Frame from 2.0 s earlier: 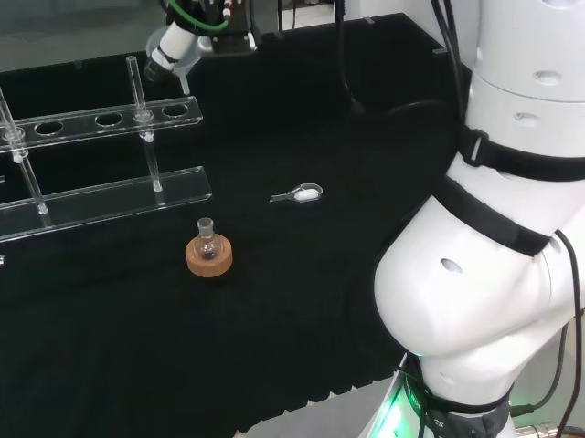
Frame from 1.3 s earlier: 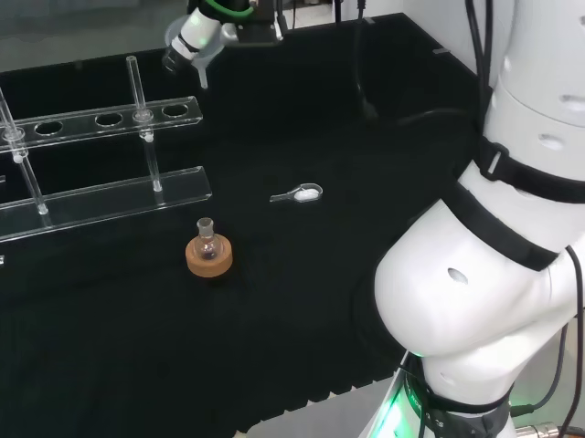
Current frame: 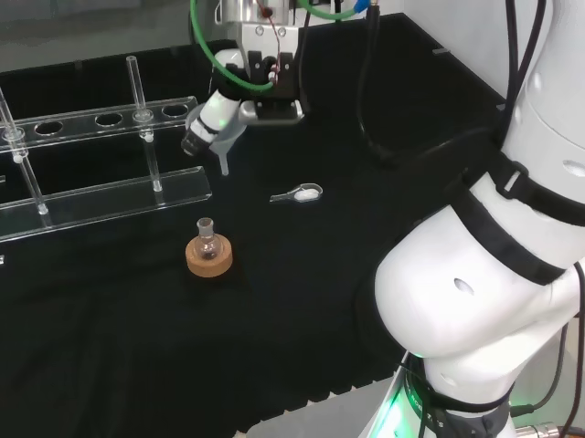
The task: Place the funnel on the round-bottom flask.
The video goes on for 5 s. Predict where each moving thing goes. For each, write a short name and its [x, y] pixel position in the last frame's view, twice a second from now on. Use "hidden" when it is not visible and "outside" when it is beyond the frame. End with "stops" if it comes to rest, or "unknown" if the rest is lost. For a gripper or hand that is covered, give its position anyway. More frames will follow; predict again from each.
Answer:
translucent plastic funnel: [217, 130] [211, 159] [202, 163] [195, 166] [194, 171] [195, 175] [195, 175] [202, 174] [204, 170] [202, 175] [199, 180]
robot's hand: [201, 143] [196, 169] [186, 173] [177, 174] [175, 179] [174, 182] [177, 185] [186, 185] [188, 180] [186, 182] [182, 189]

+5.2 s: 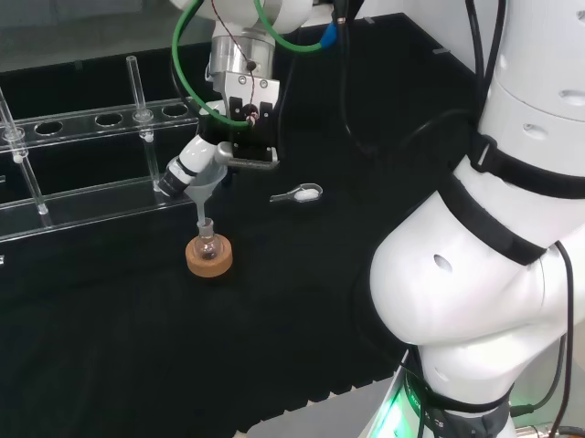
translucent plastic funnel: [198, 182] [197, 183] [200, 181] [205, 181] [207, 180] [206, 169] [206, 166] [206, 175] [206, 180] [205, 184] [204, 188]
robot's hand: [180, 189] [179, 191] [182, 189] [187, 191] [190, 190] [186, 180] [189, 178] [189, 185] [187, 188] [181, 190] [184, 196]

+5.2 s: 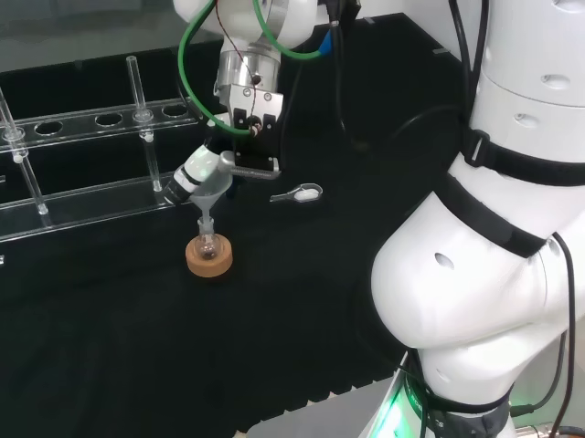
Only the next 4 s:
translucent plastic funnel: [204, 190] [203, 196] [203, 202] [203, 202] [201, 204] [203, 204] [204, 203] stops
robot's hand: [185, 199] [187, 208] [184, 212] [185, 211] [184, 215] [183, 224] [194, 220] [188, 205] [183, 187]

